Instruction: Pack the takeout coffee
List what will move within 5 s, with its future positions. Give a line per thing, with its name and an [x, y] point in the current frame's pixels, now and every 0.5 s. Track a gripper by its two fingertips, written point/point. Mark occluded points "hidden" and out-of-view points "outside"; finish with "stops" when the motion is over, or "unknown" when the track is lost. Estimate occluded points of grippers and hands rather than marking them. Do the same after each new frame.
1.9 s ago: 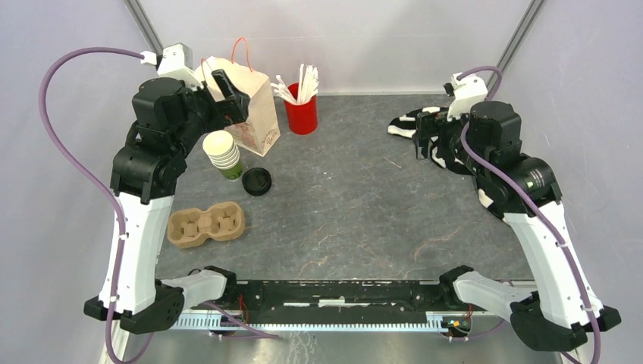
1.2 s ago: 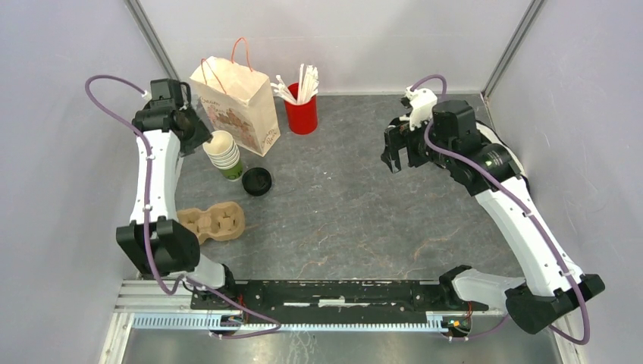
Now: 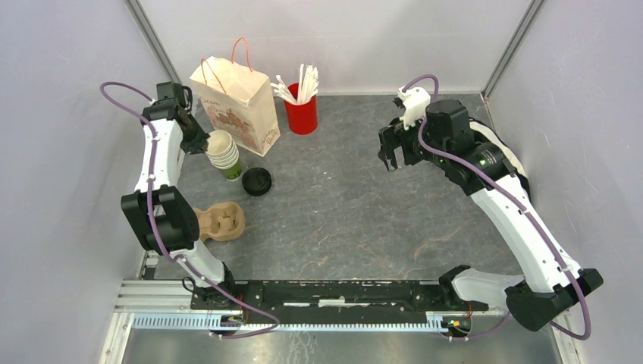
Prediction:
green paper cup: [222, 149] [220, 147] [217, 142] [219, 145] [219, 145] [210, 129] [267, 139] [345, 181] [390, 224] stops
robot's left gripper: [204, 150]/[204, 150] [203, 147]/[203, 147] [201, 141]/[201, 141] [203, 145]/[203, 145] [202, 145]/[202, 145] [195, 132]/[195, 132] [246, 115]/[246, 115] [355, 192]/[355, 192] [378, 213]/[378, 213] [344, 200]/[363, 204] [266, 185]/[284, 181]
robot's right gripper: [380, 153]/[408, 137] [380, 153]/[408, 137] [379, 153]/[407, 138] [377, 155]/[405, 139] [375, 156]/[402, 140] [373, 157]/[400, 140] [372, 158]/[399, 141] [397, 159]/[429, 144] [412, 165]/[445, 152] [411, 167]/[444, 154] [394, 170]/[424, 156]

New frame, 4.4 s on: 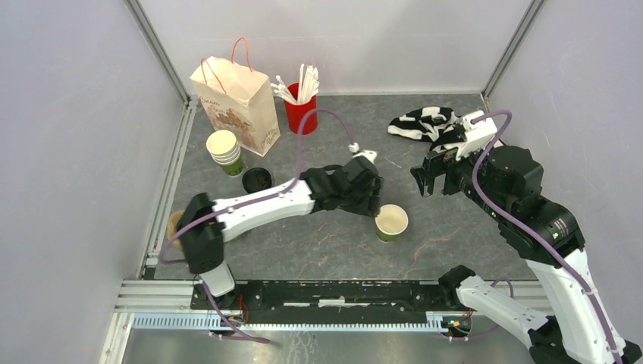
black cup lid: [256, 180] [256, 180] [256, 180] [256, 180] [256, 180] [256, 181] [255, 183] [253, 181] [263, 168] [283, 149] [305, 174]
robot's left gripper: [358, 205]/[377, 209] [269, 182]/[288, 179] [266, 175]/[276, 173] [269, 175]/[275, 174] [268, 179]/[273, 178] [270, 180]/[271, 180] [269, 179]/[269, 179] [263, 172]/[263, 172] [259, 163]/[259, 163] [286, 139]/[286, 139] [300, 146]/[300, 146]
robot's right gripper: [412, 166]/[445, 153] [396, 170]/[426, 156] [389, 168]/[418, 153] [388, 168]/[417, 153] [389, 168]/[417, 153] [388, 168]/[417, 153] [388, 168]/[417, 153] [388, 168]/[416, 152] [386, 168]/[415, 152] [365, 173]/[388, 161] [338, 172]/[350, 170]

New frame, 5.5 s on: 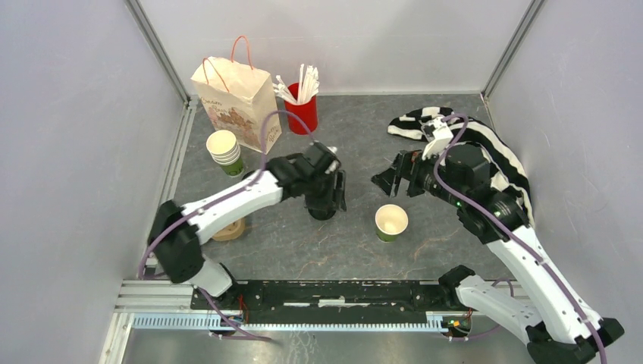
black cup lid: [321, 206] [322, 207] [321, 207] [322, 184] [334, 151] [345, 151] stops
robot's left gripper: [326, 207]/[344, 208] [330, 209]/[341, 211] [333, 210]/[337, 211] [336, 200]/[336, 200] [336, 144]/[336, 144] [341, 147]/[341, 147] [343, 150]/[343, 150] stops
robot's right gripper: [373, 177]/[397, 171] [387, 183]/[414, 178] [390, 185]/[416, 180] [389, 187]/[416, 181] [359, 172]/[375, 165] [349, 162]/[360, 157] [347, 159]/[358, 155] stops

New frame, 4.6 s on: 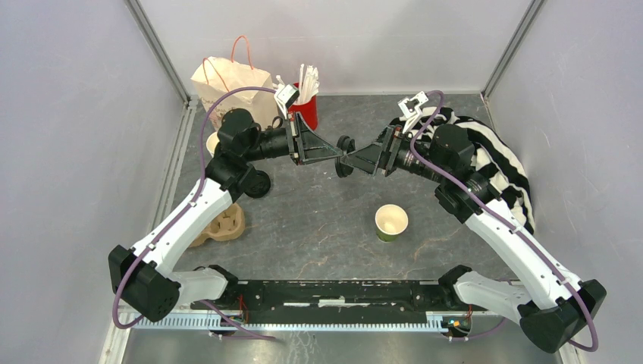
black cup lid: [345, 157] [353, 161] [388, 183] [397, 208] [395, 217] stops
robot's left gripper: [343, 153]/[343, 153] [341, 154]/[342, 151] [320, 166]/[333, 159] [321, 199]/[341, 193] [320, 200]/[340, 196] [318, 201]/[339, 198] [318, 202]/[339, 198] [318, 202]/[339, 199] [325, 206]/[345, 203] [368, 202]/[385, 199] [377, 209]/[392, 206]
robot's right gripper: [342, 157]/[353, 154] [344, 158]/[356, 155] [379, 182]/[402, 171] [388, 214]/[409, 200] [383, 225]/[405, 210] [382, 226]/[404, 211] [381, 225]/[404, 210] [381, 224]/[405, 209] [376, 209]/[402, 195] [400, 211]/[419, 210] [397, 216]/[411, 216]

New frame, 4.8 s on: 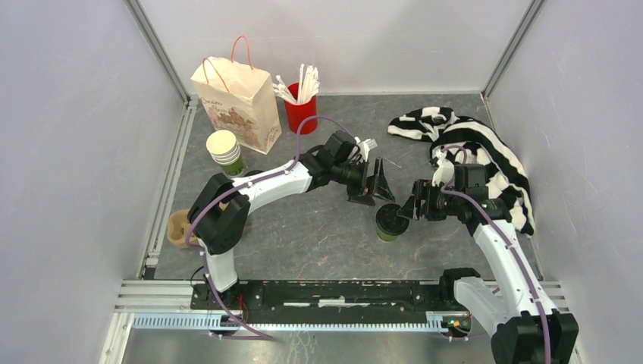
green paper cup: [391, 222] [387, 225] [384, 227] [382, 228] [382, 228] [381, 229] [380, 230] [379, 231] [377, 232] [373, 233] [363, 235]
black cup lid: [392, 218] [388, 220] [385, 222] [383, 223] [383, 223] [382, 224] [381, 225] [380, 226] [378, 227] [373, 228] [363, 231]
robot's left gripper: [376, 204]/[394, 201] [380, 214]/[387, 212] [371, 219]/[376, 218] [367, 220]/[378, 217] [364, 221]/[378, 217] [363, 220]/[367, 219] [364, 222]/[367, 221] [364, 224]/[365, 224] [362, 226]/[364, 225] [349, 226]/[363, 225] [349, 227]/[365, 226]
robot's right gripper: [398, 212]/[413, 211] [395, 215]/[407, 214] [385, 214]/[393, 212] [385, 205]/[400, 204] [390, 219]/[403, 218] [389, 216]/[397, 215] [388, 219]/[393, 218] [389, 219]/[394, 218] [387, 219]/[393, 218] [379, 221]/[384, 219] [369, 225]/[375, 222]

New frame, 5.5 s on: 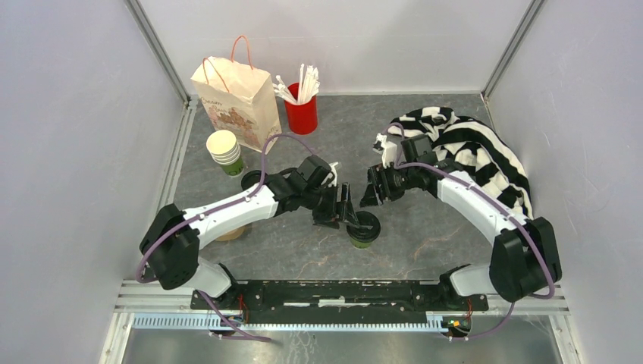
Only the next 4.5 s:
robot's right gripper: [360, 204]/[373, 199] [376, 225]/[387, 222] [374, 228]/[379, 227] [371, 225]/[375, 224] [372, 227]/[382, 225] [372, 221]/[379, 220] [374, 224]/[377, 223] [372, 219]/[379, 218] [368, 220]/[375, 220] [367, 217]/[372, 217]

